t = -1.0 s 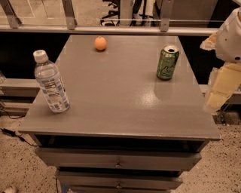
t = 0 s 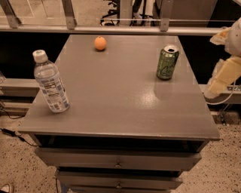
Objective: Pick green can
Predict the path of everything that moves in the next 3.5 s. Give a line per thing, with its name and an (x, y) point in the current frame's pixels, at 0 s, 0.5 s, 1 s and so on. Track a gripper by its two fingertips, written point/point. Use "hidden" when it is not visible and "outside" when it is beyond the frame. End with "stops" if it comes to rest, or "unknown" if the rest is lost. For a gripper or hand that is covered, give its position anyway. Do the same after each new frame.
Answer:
green soda can: (168, 63) (168, 63) (168, 63) (168, 63) (168, 63) (168, 60) (170, 52) (171, 47)
robot gripper: (207, 95)/(211, 40) (199, 85)/(209, 40) (186, 81)/(199, 41) (174, 78)/(188, 41) (165, 73)/(177, 44) (159, 66)/(169, 46) (161, 57)/(169, 42) (162, 52)/(169, 38)

